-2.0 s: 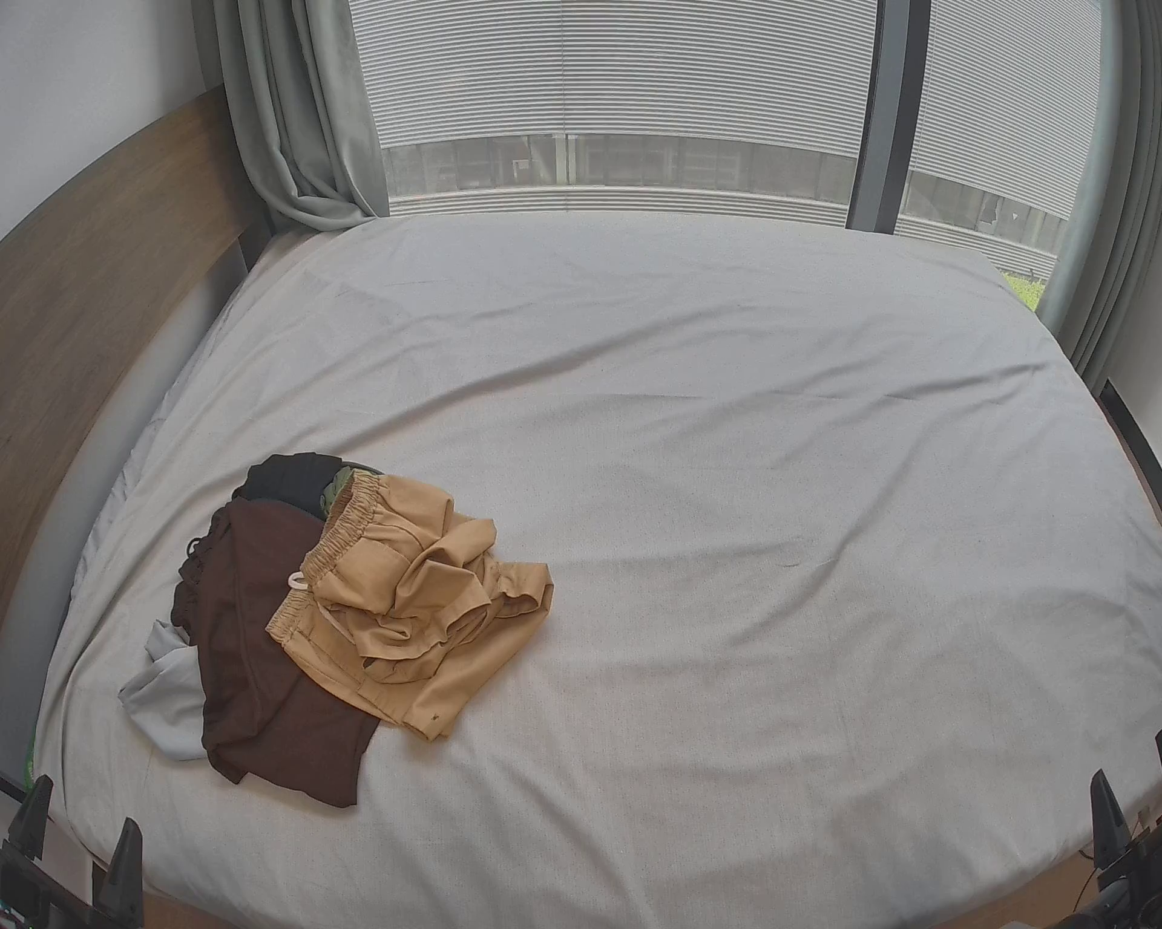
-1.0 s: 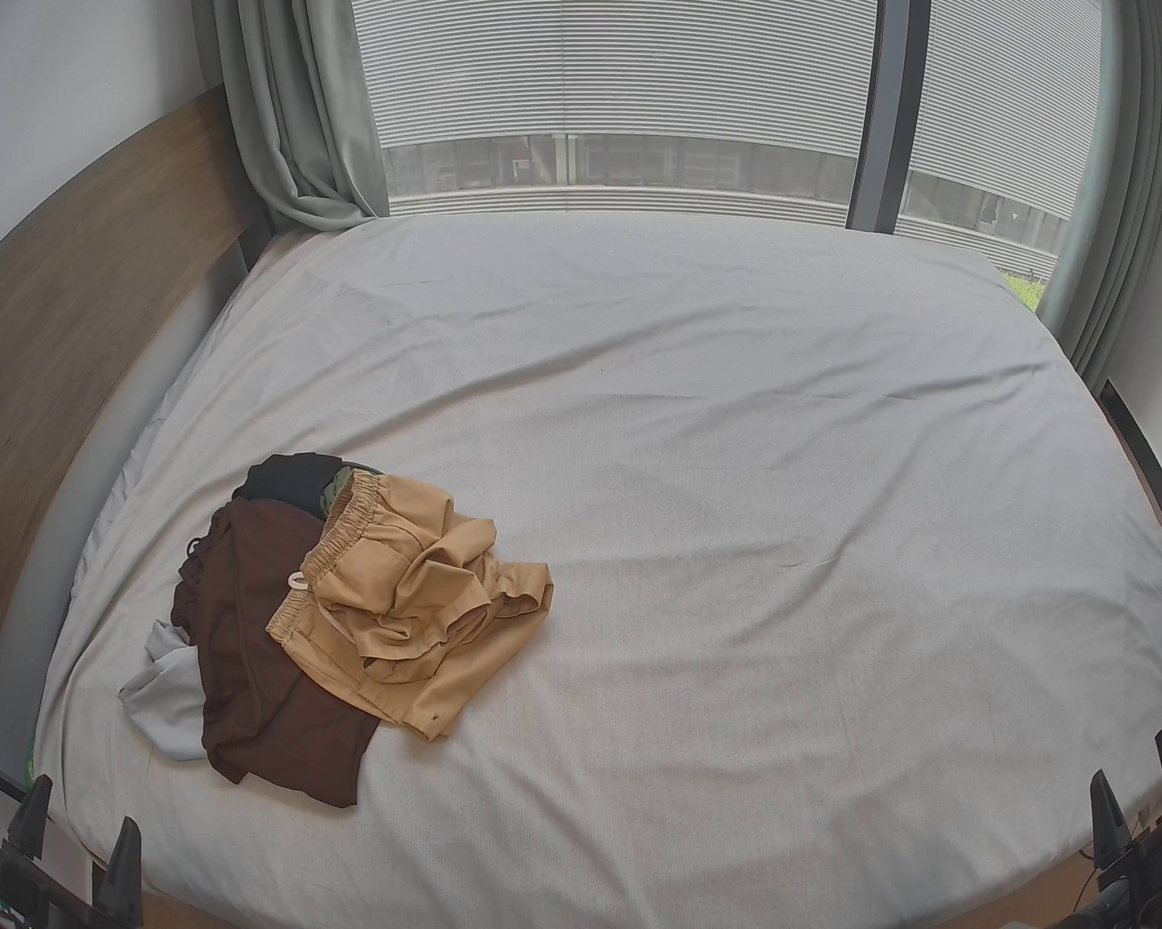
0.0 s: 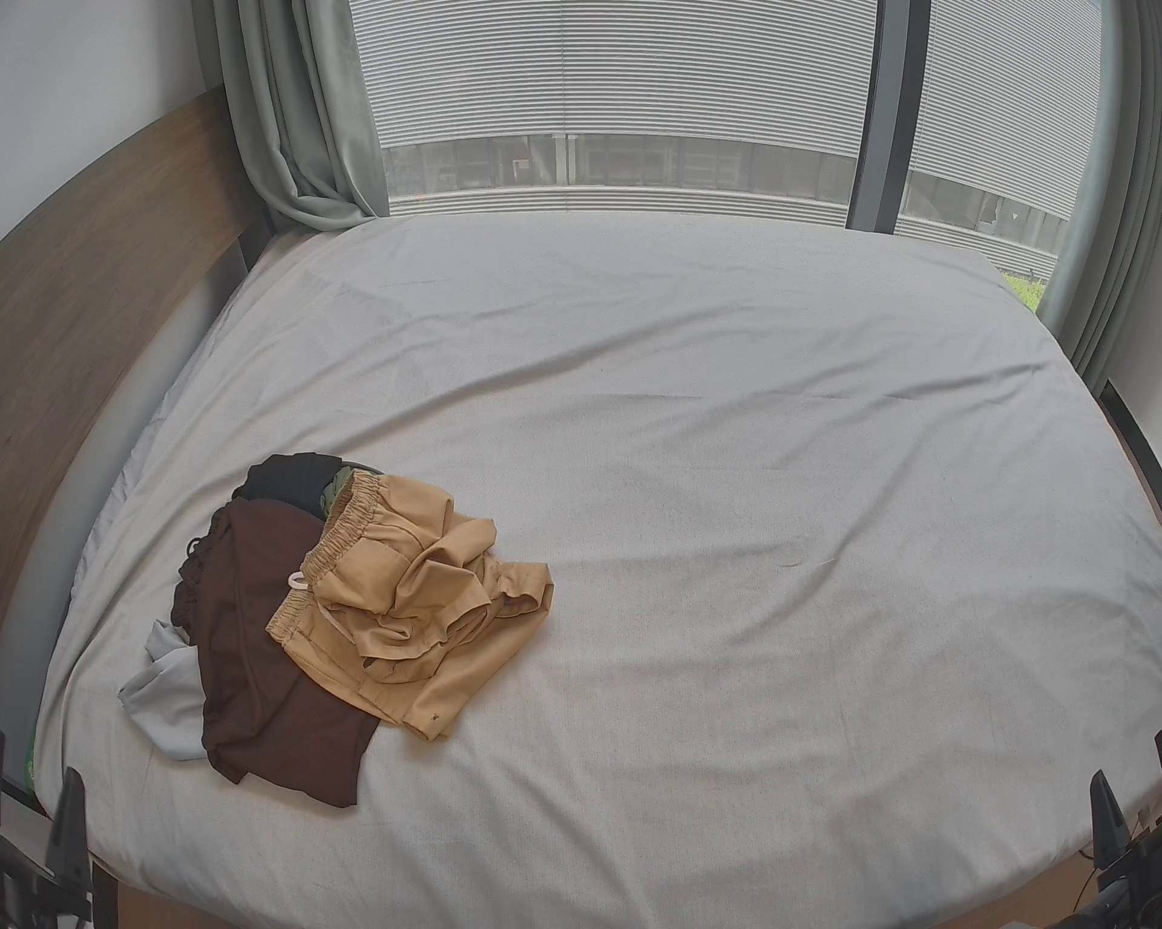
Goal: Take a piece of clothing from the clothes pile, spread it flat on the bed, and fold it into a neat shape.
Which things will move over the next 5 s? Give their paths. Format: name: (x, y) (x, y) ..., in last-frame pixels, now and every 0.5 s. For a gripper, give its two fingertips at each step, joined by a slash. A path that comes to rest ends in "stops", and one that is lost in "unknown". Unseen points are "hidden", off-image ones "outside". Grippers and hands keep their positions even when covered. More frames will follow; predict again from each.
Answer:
robot's left gripper: (3, 732)/(74, 772) (12, 628)/(56, 646) (96, 539)/(156, 522) (162, 524)/(234, 500) (213, 508)/(281, 485) (257, 480)/(323, 455) (288, 483)/(350, 464) (309, 499)/(367, 482) (333, 506)/(392, 495) (348, 516)/(405, 508) (363, 529)/(417, 523)

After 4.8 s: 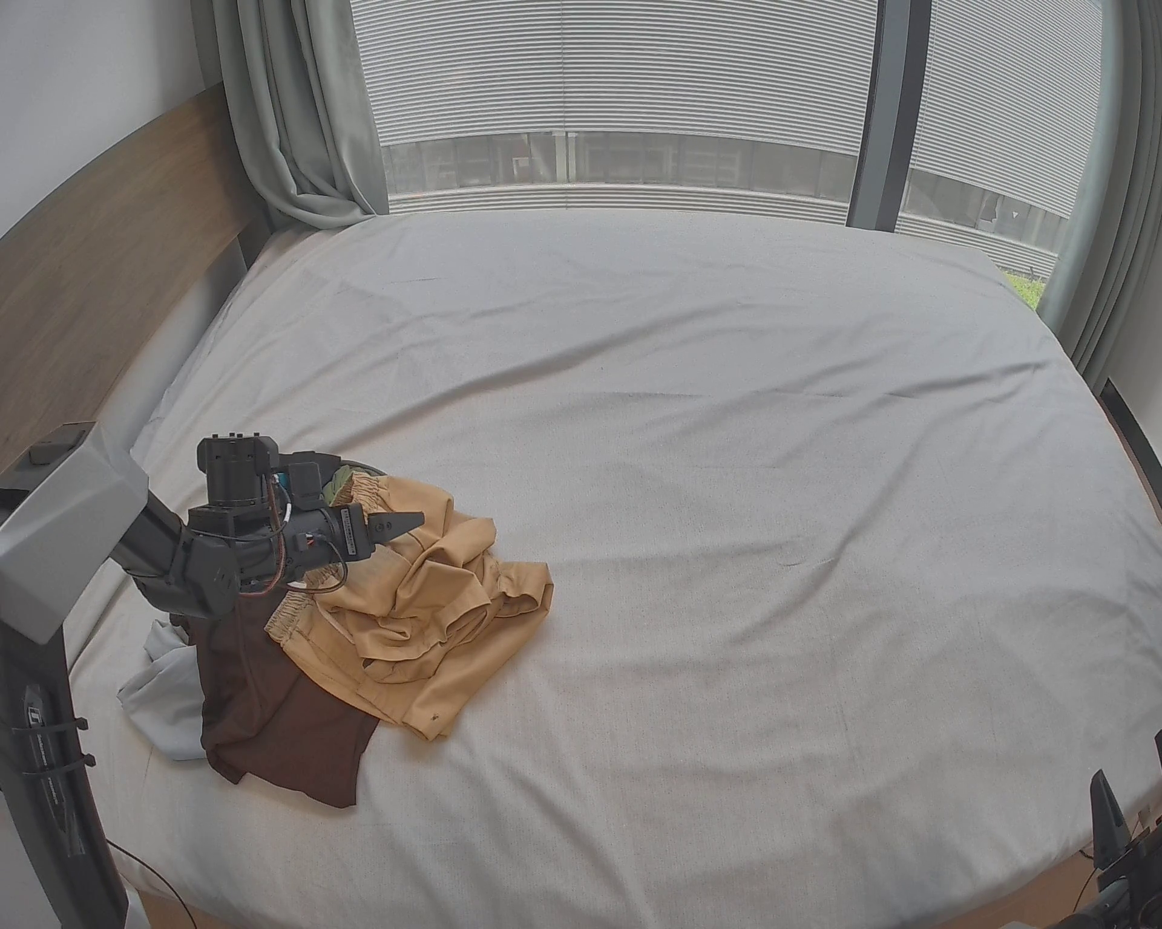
tan drawstring shorts: (409, 606) (410, 609) (412, 611) (417, 610) (419, 608) (421, 610) (423, 611) (429, 613) (460, 615) (508, 618) (567, 606)
robot's left gripper: (362, 523)/(418, 516) (384, 544)/(389, 544) (385, 551)/(388, 549) (382, 538)/(384, 535) (393, 531)/(395, 527) (411, 530)/(412, 525) (421, 511)/(422, 506) (435, 490)/(436, 485) (447, 484)/(447, 478) (511, 448)/(511, 442) (588, 381)/(587, 374)

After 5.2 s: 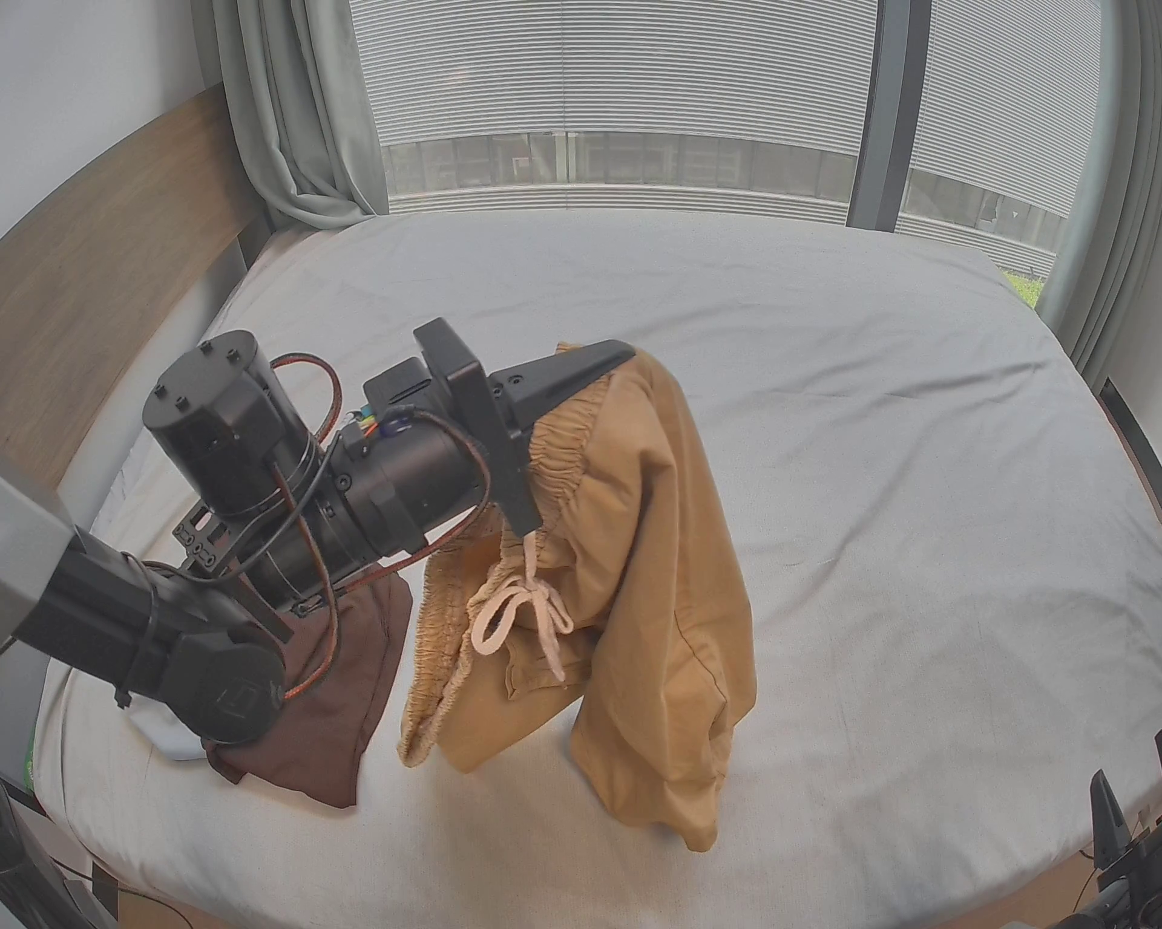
tan drawstring shorts: (594, 597) (683, 568) (728, 555) (753, 562) (778, 569) (718, 580) (652, 591) (641, 617) (645, 624) stops
robot's left gripper: (625, 356)/(624, 347) (716, 316)/(714, 307) (796, 283)/(795, 273) (861, 256)/(860, 244) (881, 245)/(879, 234) (690, 344)/(688, 336) (571, 405)/(571, 400) (491, 468)/(491, 464) (486, 538)/(489, 537) (489, 574)/(492, 573) (490, 577)/(493, 576)
robot's right gripper: (1102, 768)/(1160, 731) (1102, 768)/(1160, 731) (1102, 768)/(1161, 731) (1102, 768)/(1160, 731) (1102, 768)/(1160, 731) (1102, 768)/(1160, 731) (1102, 768)/(1160, 731) (1102, 768)/(1160, 731) (1102, 768)/(1161, 730) (1102, 768)/(1161, 730) outside

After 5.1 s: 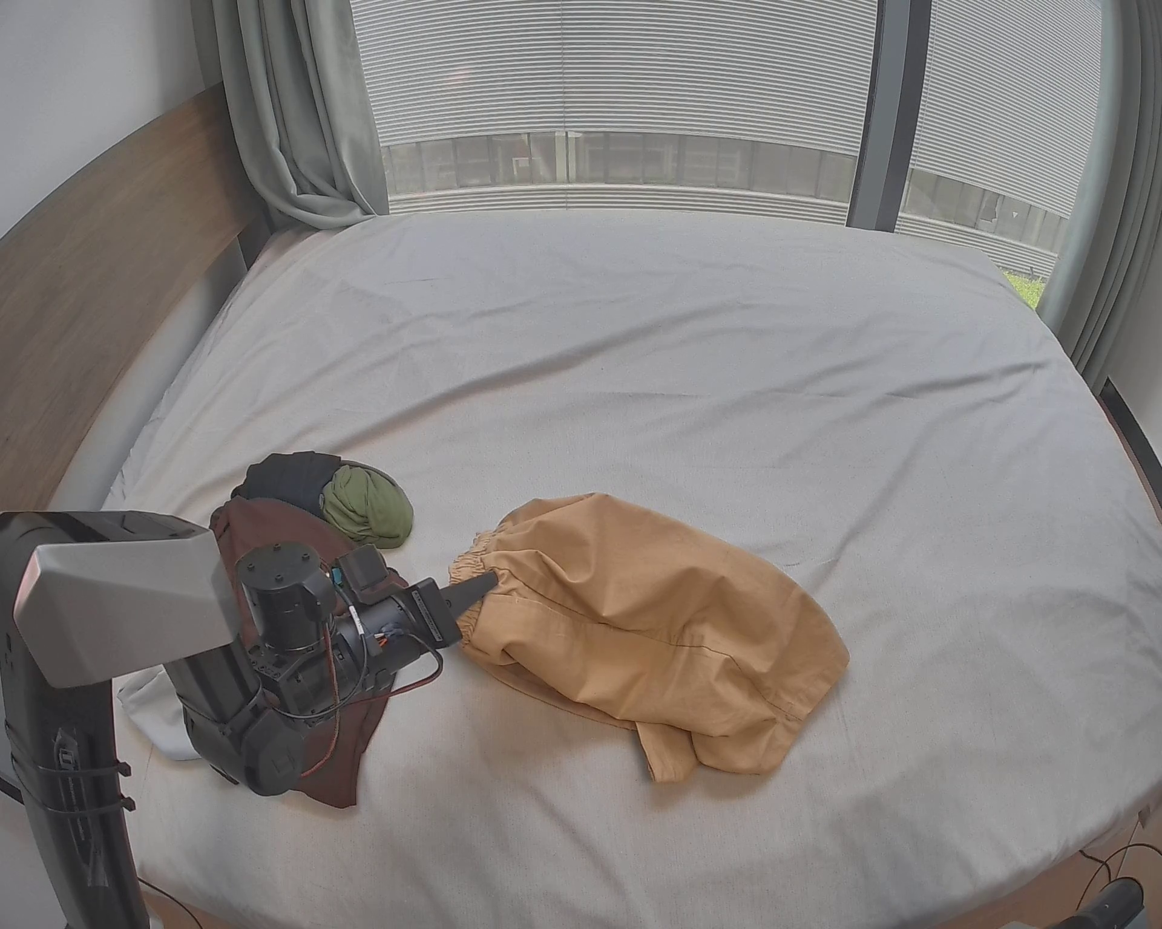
robot's right gripper: outside (1151, 501)/outside (996, 447)/(1037, 464) (913, 544)/(963, 557) (847, 581)/(898, 592) (813, 636)/(865, 651) (789, 663)/(838, 682) (775, 685)/(824, 705) (763, 695)/(810, 719) (777, 693)/(795, 703) (796, 669)/(798, 670)

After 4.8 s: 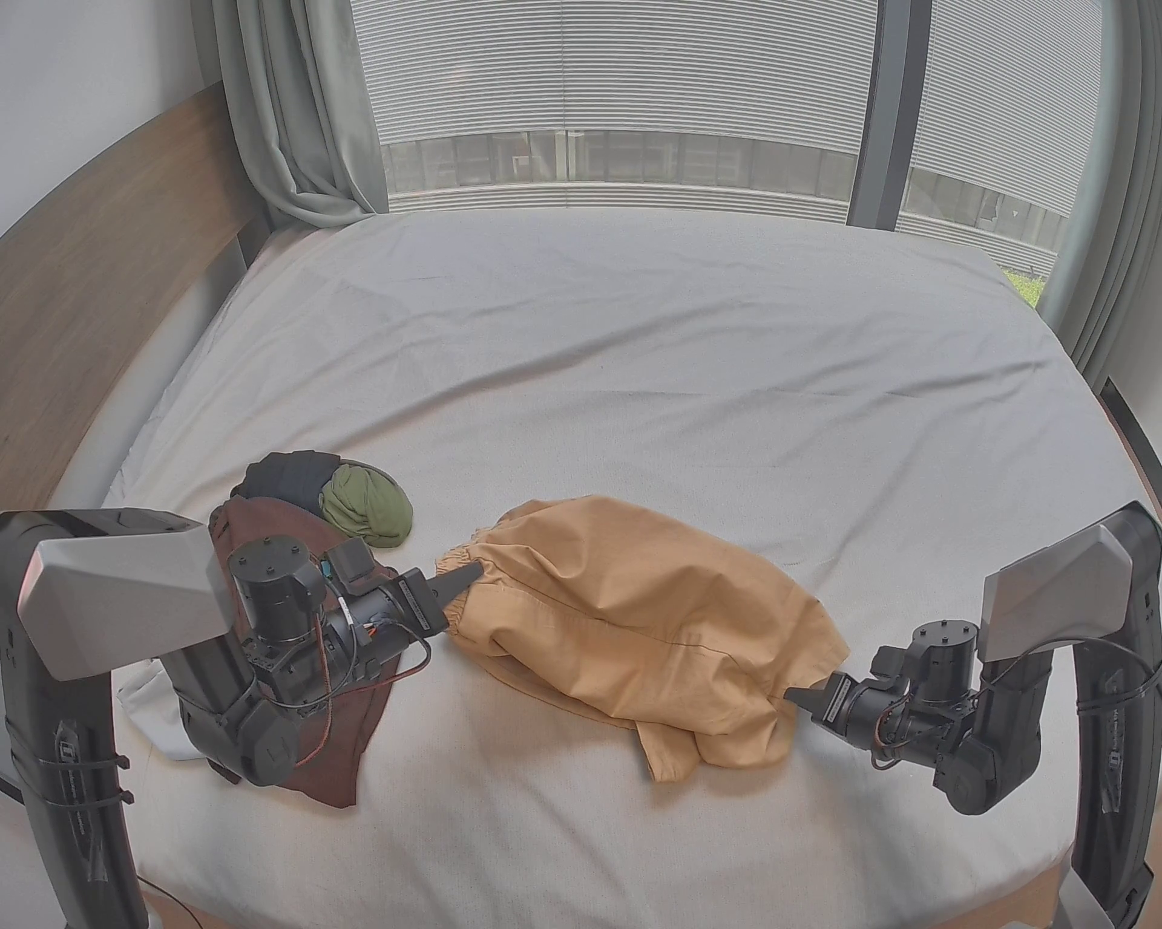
robot's right gripper: (789, 690)/(791, 692) (824, 640)/(826, 641) (854, 629)/(855, 631) (832, 667)/(841, 673) (811, 675)/(840, 696) (811, 669)/(839, 686) (814, 666)/(842, 682) (786, 683)/(820, 691) (775, 666)/(809, 674) (773, 663)/(805, 671) (794, 661)/(796, 662)

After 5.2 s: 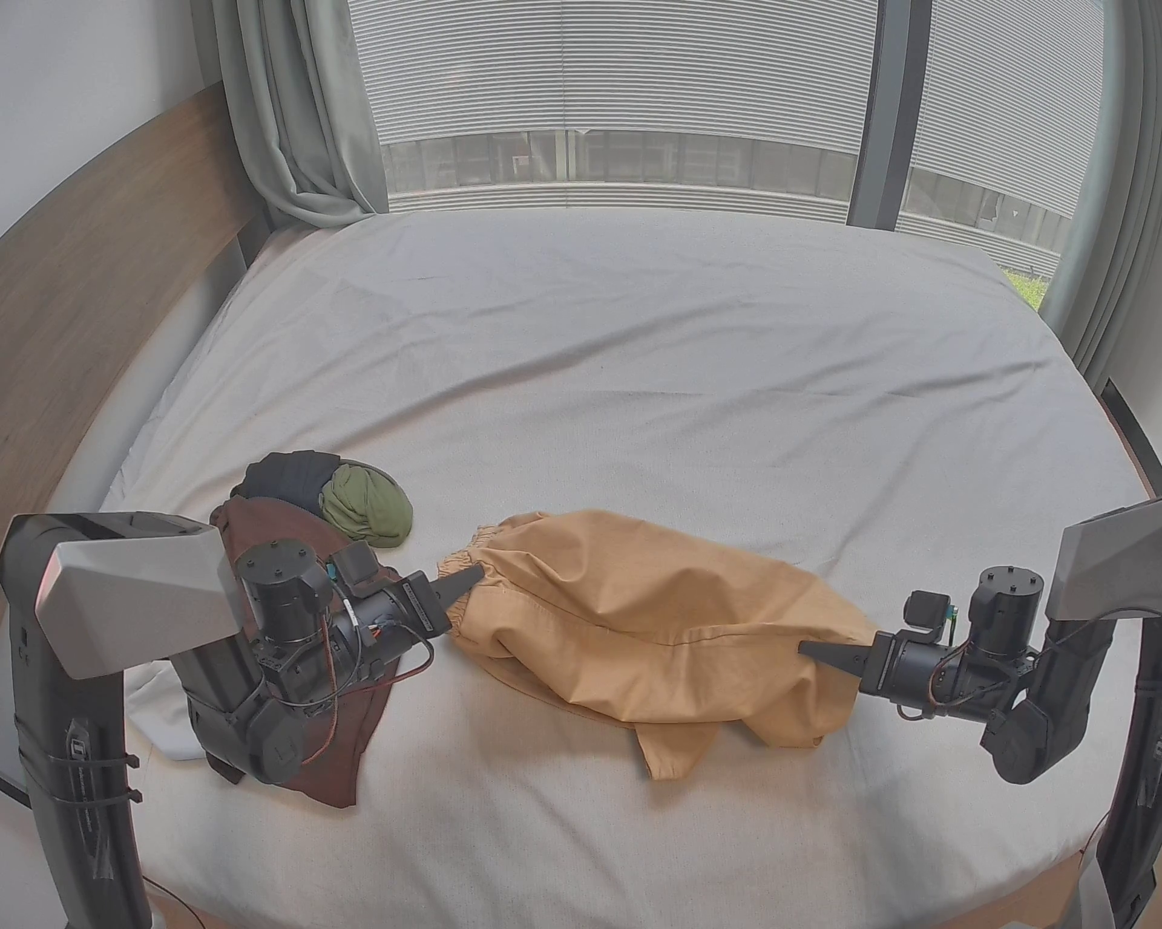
tan drawstring shorts: (655, 631) (660, 622) (664, 612) (665, 600) (666, 591) (664, 586) (655, 584) (643, 584) (630, 580) stops
robot's left gripper: (476, 569)/(479, 568) (467, 544)/(470, 543) (459, 523)/(462, 521) (444, 500)/(447, 499) (429, 486)/(431, 484) (420, 480)/(423, 478) (388, 502)/(391, 500) (377, 502)/(380, 499) (362, 486)/(365, 483) (384, 457)/(387, 454) (388, 489)/(392, 486)
robot's right gripper: (802, 644)/(804, 645) (825, 602)/(826, 603) (850, 566)/(851, 567) (875, 530)/(876, 531) (889, 516)/(890, 516) (896, 506)/(897, 506) (897, 502)/(898, 503) (894, 499)/(895, 500) (894, 492)/(895, 493) (891, 501)/(892, 502) (902, 497)/(903, 498)

